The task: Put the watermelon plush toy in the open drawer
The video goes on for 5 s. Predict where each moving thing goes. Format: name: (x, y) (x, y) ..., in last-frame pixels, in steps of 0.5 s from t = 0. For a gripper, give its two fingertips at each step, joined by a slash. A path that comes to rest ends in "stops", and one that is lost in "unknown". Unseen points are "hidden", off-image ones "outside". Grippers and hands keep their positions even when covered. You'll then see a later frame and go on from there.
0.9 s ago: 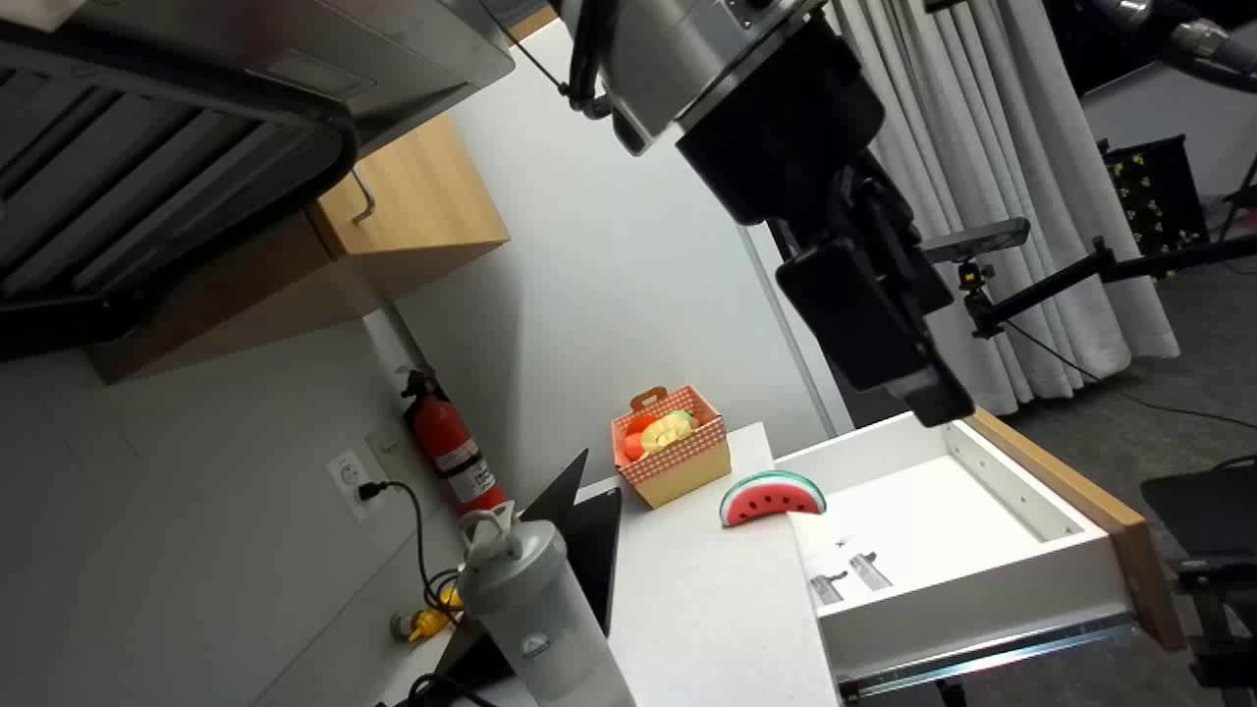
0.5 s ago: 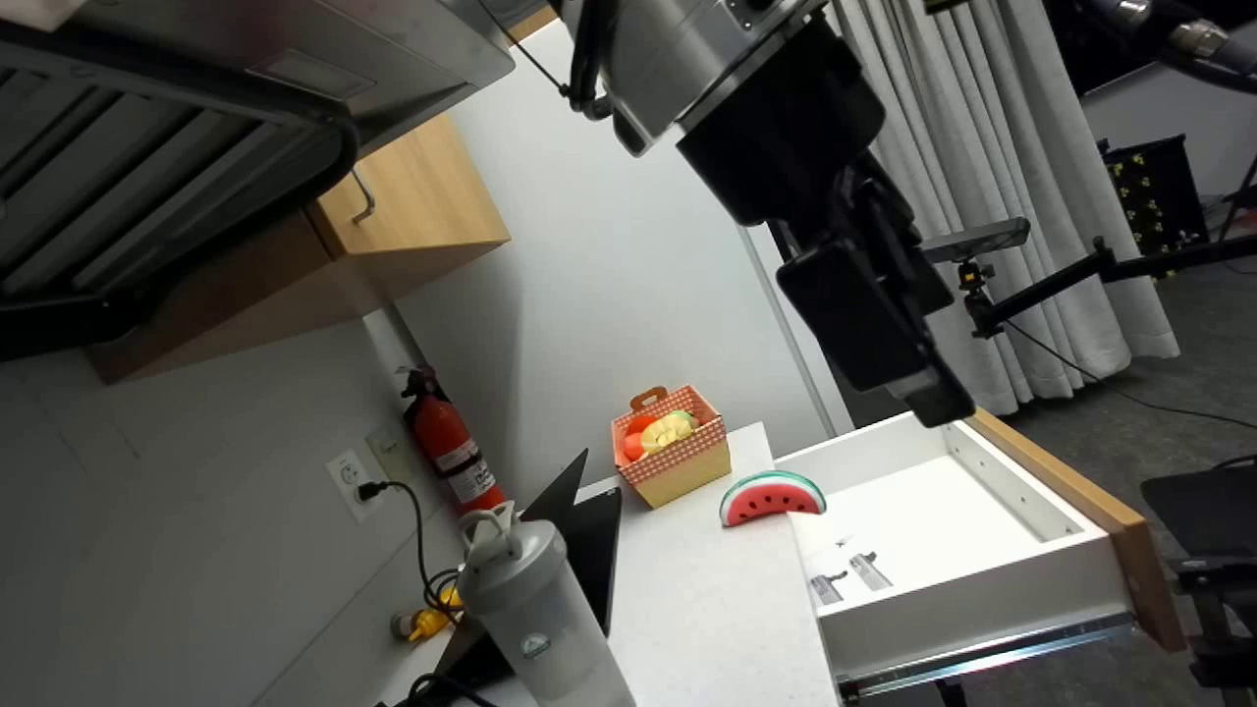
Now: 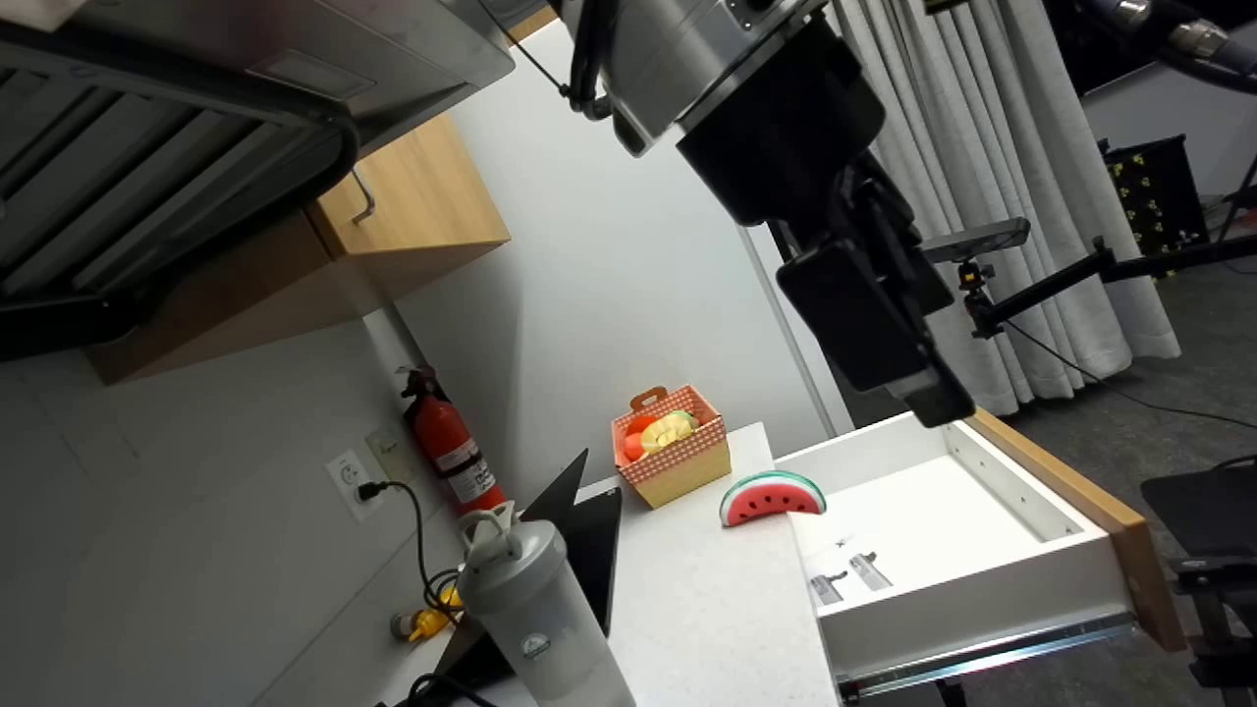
gripper: (932, 307)/(944, 408) (932, 307)/(944, 408) (932, 325)/(942, 428) (889, 377)/(885, 475) (865, 418)/(853, 509) (826, 445)/(806, 527) (781, 452)/(754, 526) (783, 461)/(755, 531) (776, 469)/(748, 533) (752, 489)/(740, 515) (726, 505)/(725, 505)

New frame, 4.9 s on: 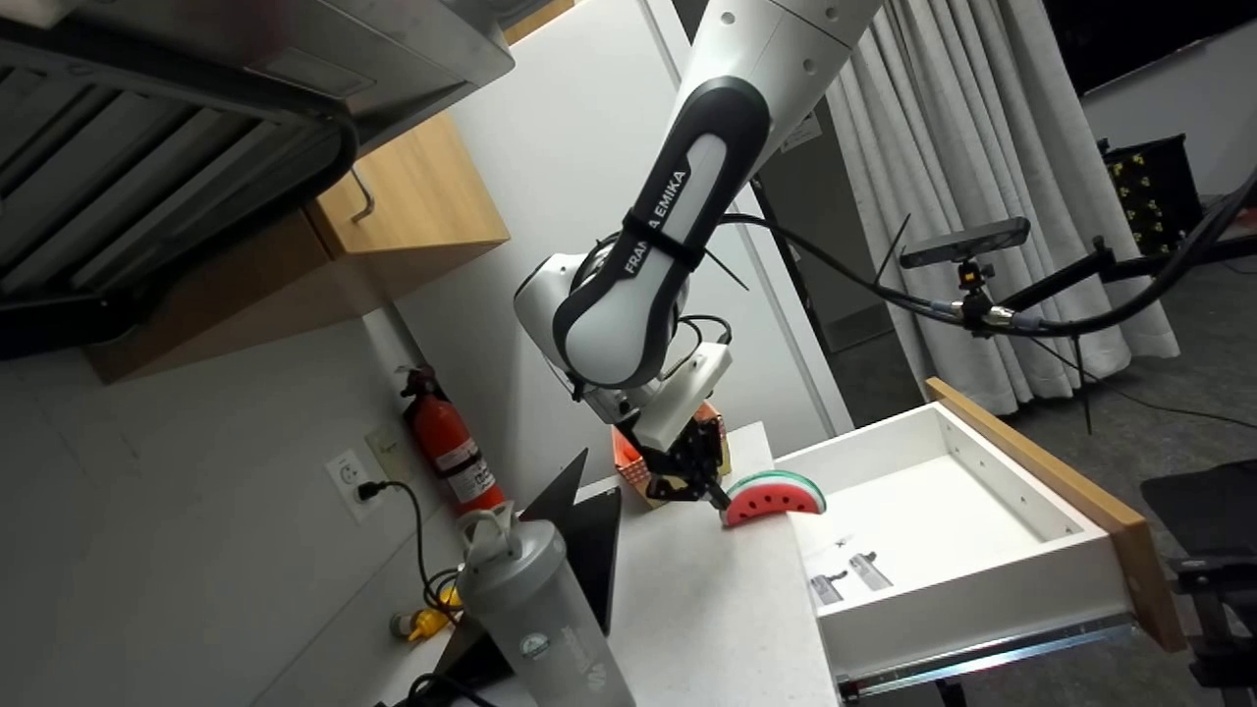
watermelon slice plush toy: (772, 499) (772, 499) (774, 497) (820, 516) (866, 535) (913, 543) (941, 548) stops
gripper: (726, 504)/(726, 505) (731, 511)/(731, 512) (756, 514)/(756, 514) (798, 482)/(798, 483) (815, 455)/(815, 456) (836, 444)/(836, 444) (839, 445)/(839, 445) (833, 438)/(836, 451) (828, 414)/(840, 450) (839, 395)/(855, 435) (841, 384)/(858, 423)

